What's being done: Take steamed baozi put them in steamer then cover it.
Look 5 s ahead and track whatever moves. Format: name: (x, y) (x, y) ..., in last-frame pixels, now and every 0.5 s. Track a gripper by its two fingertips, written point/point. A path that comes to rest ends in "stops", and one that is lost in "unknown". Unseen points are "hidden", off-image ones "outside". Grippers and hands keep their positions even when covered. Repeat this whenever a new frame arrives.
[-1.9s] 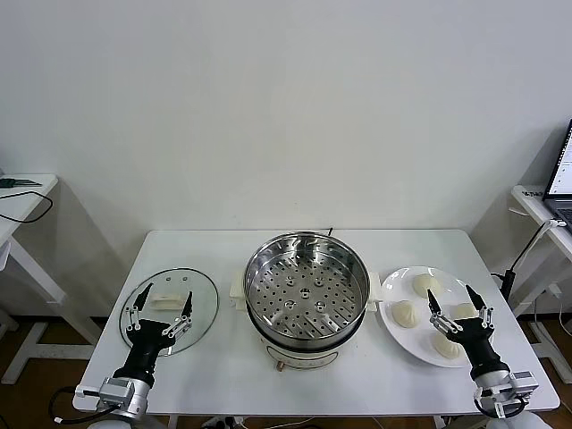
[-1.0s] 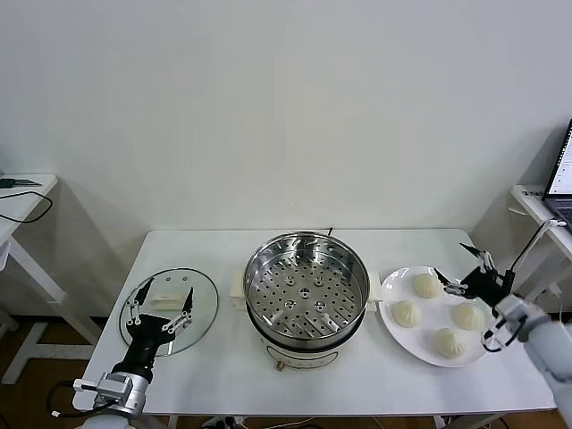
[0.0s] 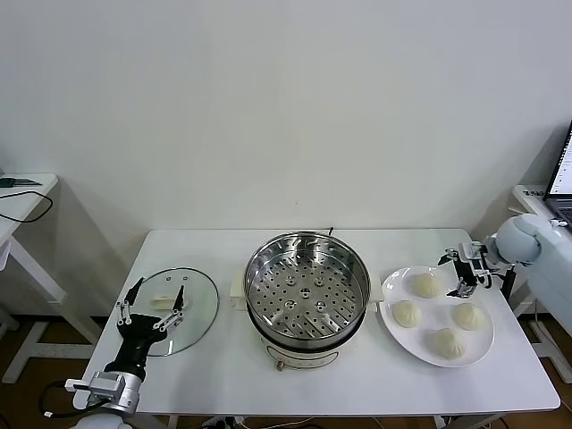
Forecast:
white baozi: (426, 285) (426, 285) (426, 285) (425, 284) (432, 268) (399, 230) (342, 232) (313, 247) (308, 259) (307, 265) (307, 266)
robot's left gripper: (142, 281)/(183, 288) (139, 282)/(181, 290) (138, 283)/(179, 290) (136, 283)/(178, 290) (137, 282)/(179, 290) (133, 282)/(176, 290) (122, 281)/(166, 289) (115, 282)/(160, 289) (113, 284)/(157, 291) (111, 285)/(156, 292) (116, 283)/(161, 291)
robot's right gripper: (439, 264)/(447, 295) (429, 268)/(437, 296) (424, 271)/(432, 299) (424, 273)/(431, 296) (427, 251)/(439, 275) (373, 215)/(398, 233) (308, 235)/(339, 240) (296, 253)/(325, 256) (295, 263)/(322, 267) (295, 264)/(328, 271) (339, 244)/(373, 262)

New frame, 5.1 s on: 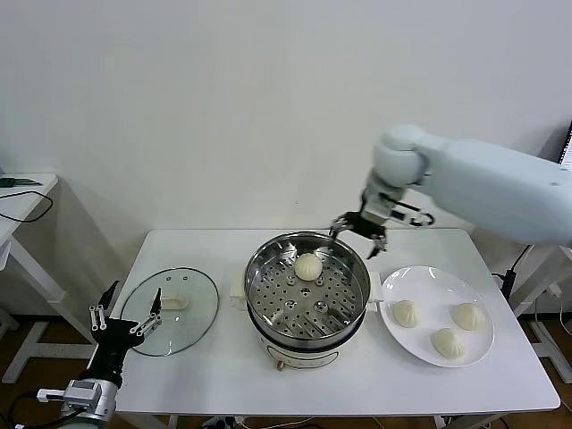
white baozi: (406, 313) (406, 313) (406, 313) (406, 313) (406, 313) (405, 313) (410, 307) (421, 297) (377, 287) (334, 277) (292, 273)
robot's right gripper: (356, 245)/(388, 266) (409, 273)/(430, 304) (415, 288)/(428, 320) (410, 295)/(419, 325) (406, 298)/(414, 329) (403, 300)/(411, 327) (407, 299)/(414, 325) (415, 276)/(426, 306) (380, 250)/(391, 283) (324, 256)/(331, 288) (287, 264)/(293, 295)

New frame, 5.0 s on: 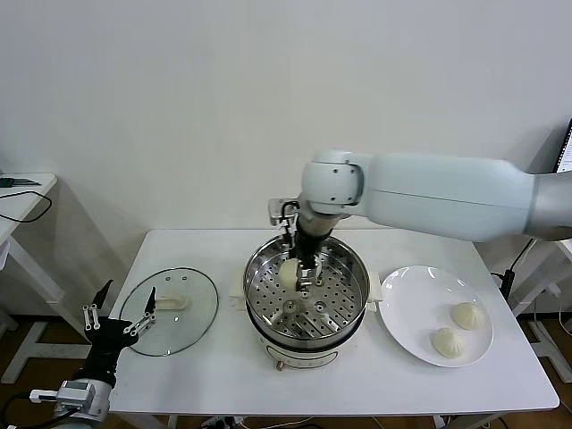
white baozi: (292, 273) (274, 287) (272, 292) stops
white baozi: (448, 342) (448, 342) (448, 342) (448, 342) (448, 342) (448, 342) (448, 342) (448, 342) (448, 339) (442, 321) (400, 298)
robot's left gripper: (109, 283)/(155, 290) (106, 285)/(151, 292) (106, 285)/(152, 292) (107, 286)/(152, 294) (112, 287)/(158, 295) (117, 287)/(162, 296) (119, 288)/(164, 296) (120, 289)/(165, 297) stops
robot's right gripper: (287, 264)/(293, 295) (271, 276)/(276, 305) (284, 270)/(291, 303) (368, 265)/(379, 300) (433, 292)/(448, 327) (450, 312)/(467, 346) (445, 323)/(462, 356) (443, 328)/(459, 360) (443, 329)/(456, 356) (444, 295)/(458, 322) (396, 234)/(420, 262)

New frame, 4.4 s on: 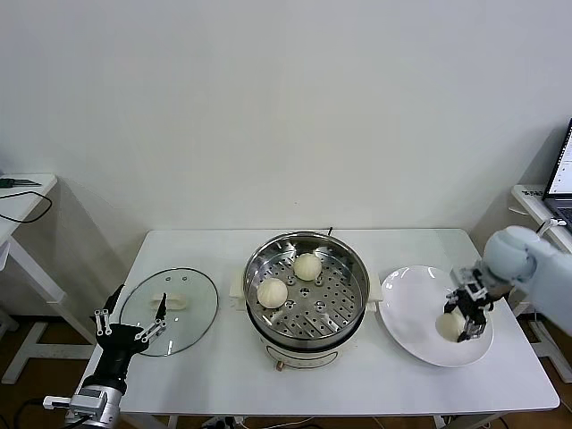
white baozi: (450, 325) (409, 303) (367, 280) (325, 257) (314, 287) (306, 309) (303, 317) stops
robot's right gripper: (446, 306)/(460, 333) (409, 245)/(430, 272) (340, 236)/(373, 252) (305, 265)/(341, 269) (292, 299)/(328, 298) (289, 317)/(324, 314) (286, 323)/(320, 320) (287, 312)/(326, 312) (348, 272)/(385, 293) (422, 272)/(446, 302) (462, 287)/(481, 317)

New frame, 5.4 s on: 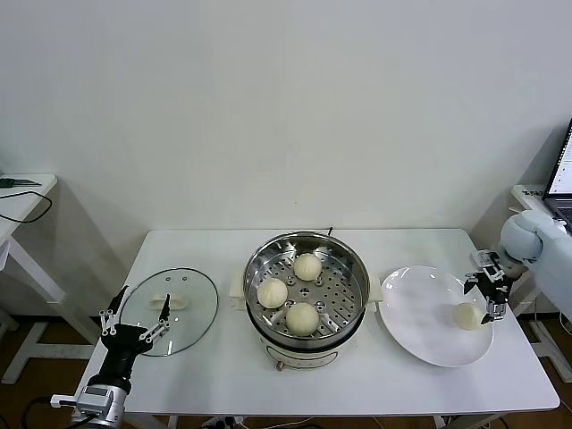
white baozi: (467, 315) (467, 315) (467, 315) (467, 315) (469, 306) (457, 278) (405, 261) (360, 261) (342, 276) (335, 289) (336, 294)
robot's left gripper: (126, 289)/(170, 297) (127, 288)/(170, 297) (126, 289)/(170, 297) (126, 287)/(169, 295) (127, 284)/(171, 293) (130, 280)/(174, 289) (130, 275)/(174, 284) (123, 274)/(168, 282) (114, 276)/(159, 283) (110, 277)/(155, 284) (109, 278)/(154, 284)
robot's right gripper: (467, 292)/(483, 323) (463, 298)/(478, 328) (463, 302)/(478, 331) (463, 305)/(476, 330) (466, 296)/(479, 321) (448, 261)/(460, 288) (393, 244)/(404, 274) (353, 250)/(363, 280) (332, 268)/(342, 295) (332, 280)/(341, 306) (333, 283)/(343, 309)

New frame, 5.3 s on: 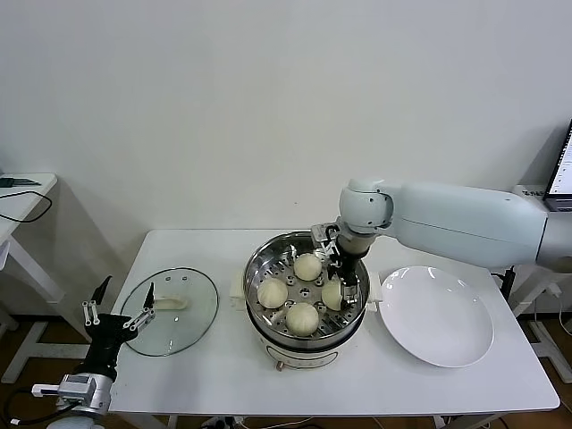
robot's left gripper: (109, 279)/(154, 285) (114, 279)/(159, 286) (118, 274)/(163, 282) (121, 268)/(166, 275) (126, 271)/(169, 279) (127, 289)/(163, 305) (151, 306)/(167, 326) (156, 302)/(167, 322) (157, 289)/(167, 308) (160, 279)/(169, 299) (163, 276)/(170, 293)
robot's right gripper: (332, 278)/(343, 310) (343, 254)/(354, 288) (354, 199)/(348, 234) (389, 163)/(359, 186) (426, 227)/(389, 232) (445, 259)/(407, 256) (445, 267)/(407, 263) (441, 271)/(403, 268) (439, 275)/(401, 272) (439, 277)/(401, 274) (436, 279)/(399, 276)

